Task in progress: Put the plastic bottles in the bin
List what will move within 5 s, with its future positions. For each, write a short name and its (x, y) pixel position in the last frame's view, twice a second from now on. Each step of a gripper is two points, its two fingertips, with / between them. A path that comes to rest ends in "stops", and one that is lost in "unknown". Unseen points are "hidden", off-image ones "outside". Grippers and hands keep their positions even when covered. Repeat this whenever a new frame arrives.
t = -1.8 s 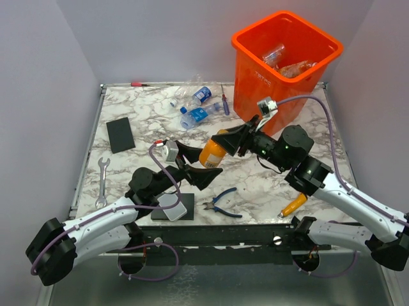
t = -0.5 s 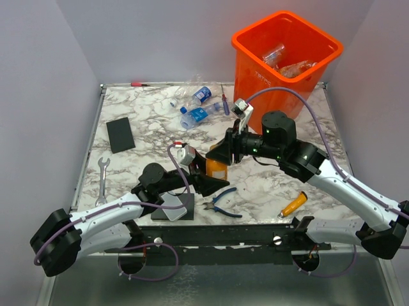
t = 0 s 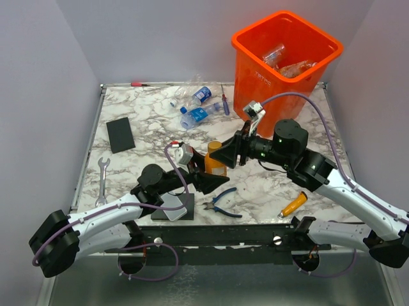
orange juice bottle: (215, 161) (214, 160) (282, 101) (314, 44) (280, 55) (272, 61) (271, 65) stops
robot's left gripper: (224, 163)/(229, 176) (223, 163)/(229, 176) (211, 149)/(223, 168) (191, 141)/(208, 153) (185, 140)/(205, 149) (187, 141)/(207, 150) (187, 141)/(207, 150) (180, 137)/(204, 140) (184, 123)/(203, 132) (189, 113)/(203, 124) (189, 113)/(199, 122)
robot's right gripper: (210, 155)/(217, 147) (207, 148)/(211, 145) (268, 87)/(277, 85) (336, 15)/(347, 22) (283, 39)/(290, 43) (264, 54)/(275, 57) (271, 30)/(287, 33) (264, 120)/(276, 114) (256, 163)/(266, 162) (262, 169)/(272, 169) (264, 169)/(275, 169)

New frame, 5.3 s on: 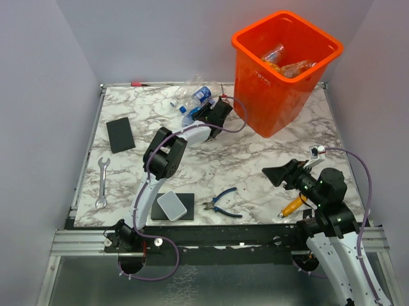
crushed bottle with light blue label: (197, 113) (197, 110) (212, 123) (228, 152) (229, 154) (230, 156) (231, 156) (230, 155) (234, 154) (291, 90) (316, 51)
robot's left gripper: (193, 116)/(196, 119) (185, 113)/(189, 116) (211, 141)/(215, 144) (224, 157)/(226, 161) (226, 158)/(227, 162) (227, 159)/(228, 163) (226, 160)/(227, 163) (226, 159)/(227, 163) (208, 143)/(220, 160) (161, 130)/(183, 133) (155, 133)/(177, 132)
robot's right gripper: (264, 168)/(274, 169) (262, 165)/(273, 166) (254, 156)/(263, 154) (231, 141)/(242, 133) (230, 133)/(242, 126) (227, 128)/(241, 121) (228, 128)/(242, 122) (226, 134)/(234, 131) (237, 130)/(242, 128) (304, 69)/(313, 69) (333, 8)/(343, 13)

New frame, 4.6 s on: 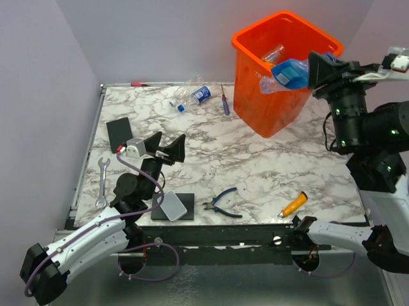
crushed bottle with light blue label: (296, 73) (321, 46) (305, 52) (280, 63) hidden hidden (278, 70) stops
robot's left gripper: (162, 131)/(184, 134) (153, 133)/(175, 131) (153, 134)/(175, 132) (153, 134)/(175, 132) (157, 135)/(179, 132) (156, 135)/(179, 130) (173, 109)/(195, 106) (175, 94)/(195, 93) (188, 97)/(202, 109) (187, 96)/(200, 108) (191, 100)/(197, 105)
robot's right gripper: (311, 52)/(321, 53) (350, 5)/(359, 11) (313, 36)/(320, 40) (282, 41)/(288, 43) (275, 40)/(294, 48) (265, 77)/(280, 76) (249, 145)/(261, 144) (251, 159)/(263, 157) (247, 160)/(260, 159) stops

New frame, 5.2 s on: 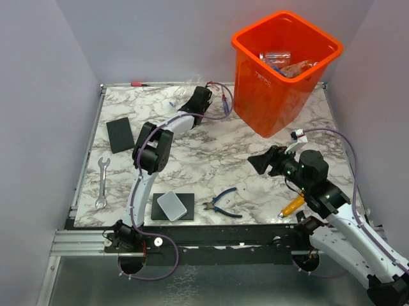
Pepsi bottle: hidden (192, 90) (199, 129) (203, 132) (213, 128) (257, 88) (314, 54) (318, 27) hidden (286, 43) (283, 43)
robot's left gripper: (190, 104)/(196, 108) (189, 102)/(197, 104) (199, 138)/(202, 142) (204, 144)/(206, 149) (202, 144)/(208, 156) (172, 124)/(189, 132) (148, 134)/(171, 132) (145, 134)/(167, 131) (137, 135)/(160, 130) stops
robot's right gripper: (249, 157)/(262, 156) (244, 151)/(255, 148) (215, 126)/(227, 119) (197, 124)/(211, 116) (196, 123)/(203, 119) (246, 77)/(256, 71) (307, 38)/(324, 38) outside (312, 12)/(324, 17) (287, 38)/(304, 44) (276, 26)/(298, 35)

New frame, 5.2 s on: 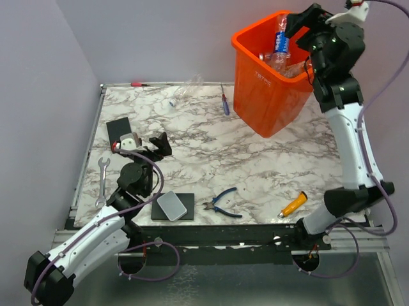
clear bottle with white cap: (187, 91) (187, 91) (187, 91) (187, 91) (187, 91) (193, 100) (224, 150) (242, 184) (243, 190) (248, 188) (249, 176)
robot's left gripper: (142, 137)/(165, 132) (157, 106)/(180, 101) (164, 95)/(183, 101) (171, 98)/(188, 105) (171, 99)/(185, 105) (177, 105)/(182, 107) (208, 127)/(212, 134) (219, 183)/(218, 189) (217, 178)/(215, 182) (222, 177)/(219, 181) (219, 162)/(221, 182)
robot's right gripper: (288, 15)/(309, 25) (269, 96)/(284, 93) (254, 152)/(265, 147) (252, 159)/(263, 154) (250, 158)/(262, 155) (251, 158)/(263, 154) (272, 139)/(285, 131) (260, 151)/(273, 142) (242, 189)/(250, 181) (229, 192)/(237, 183) (233, 173)/(240, 168)

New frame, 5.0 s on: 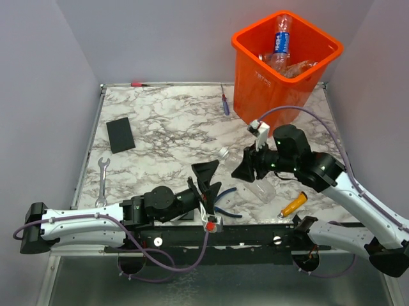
clear bottle with white cap: (249, 176) (254, 149) (257, 132) (258, 134) (252, 137) (246, 138) (247, 144) (248, 150) (265, 120) (285, 81) (305, 42)
robot's left gripper: (219, 162)/(221, 182) (222, 142)/(238, 168) (245, 143)/(248, 163) (242, 141)/(245, 162) (241, 142)/(247, 163) (254, 154)/(257, 167) (253, 157)/(256, 169) (253, 162)/(256, 175) (248, 158)/(254, 180) (188, 130)/(210, 147) (174, 141)/(199, 153)
robot's right gripper: (233, 174)/(239, 168) (242, 130)/(248, 126) (247, 127)/(250, 121) (251, 126)/(253, 120) (247, 132)/(248, 125) (239, 135)/(240, 128) (247, 136)/(252, 121) (244, 119)/(258, 107) (244, 116)/(250, 112) (321, 23)/(331, 26) (337, 1)/(345, 6)

